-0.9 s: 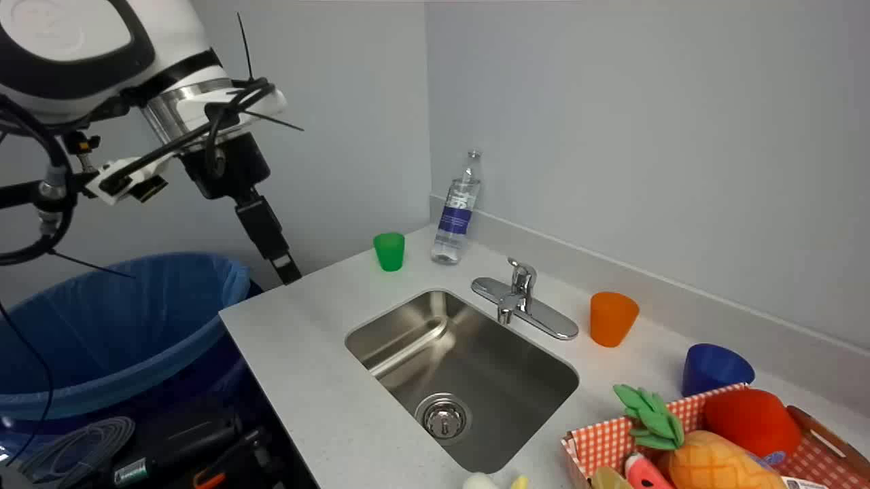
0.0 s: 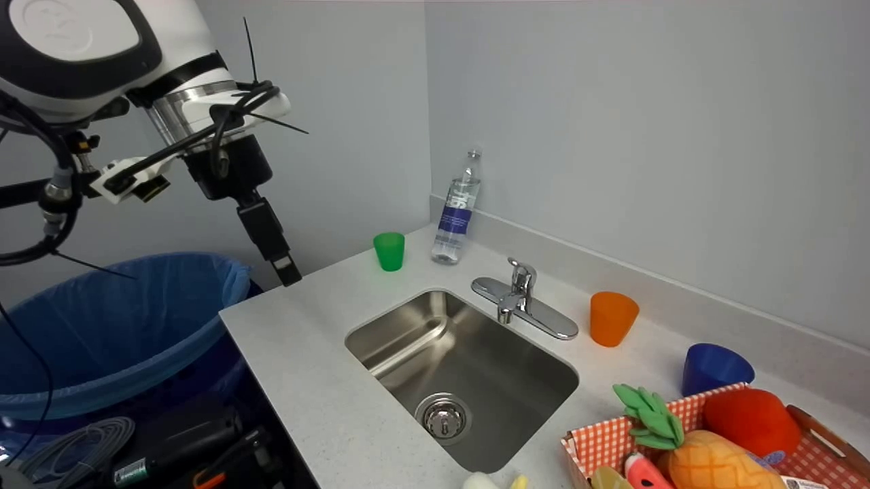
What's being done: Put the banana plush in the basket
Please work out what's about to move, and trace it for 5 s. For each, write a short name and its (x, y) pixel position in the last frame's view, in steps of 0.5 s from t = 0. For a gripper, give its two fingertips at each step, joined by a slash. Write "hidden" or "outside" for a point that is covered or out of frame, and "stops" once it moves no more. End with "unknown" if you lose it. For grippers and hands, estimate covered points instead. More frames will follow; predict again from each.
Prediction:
robot gripper: (290, 284)/(298, 278) (306, 303)/(317, 279) (327, 324)/(341, 283) (373, 357)/(390, 303) (401, 406)/(420, 356) (424, 458)/(445, 418) (443, 488)/(464, 458) (455, 488)/(474, 465) (468, 488)/(485, 473) (472, 488)/(484, 478) (470, 488)/(476, 484)

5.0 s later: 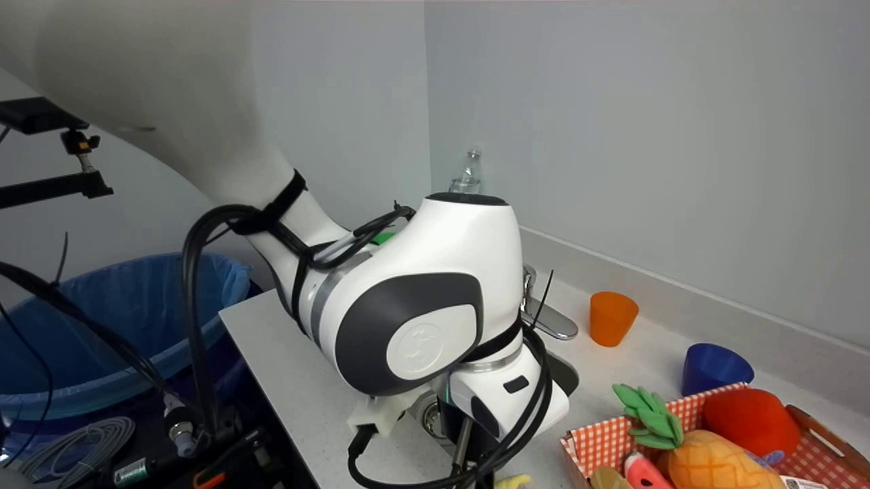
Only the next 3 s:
yellow banana plush: (506, 488) (515, 430) (534, 378) (584, 397) (639, 418) (694, 436) (727, 447)
robot gripper: (470, 488)/(476, 484) (471, 432)/(478, 411) (488, 379)/(495, 357) (535, 396)/(538, 373) (592, 417)/(591, 391) (651, 436)/(645, 408) (687, 447)/(677, 418)

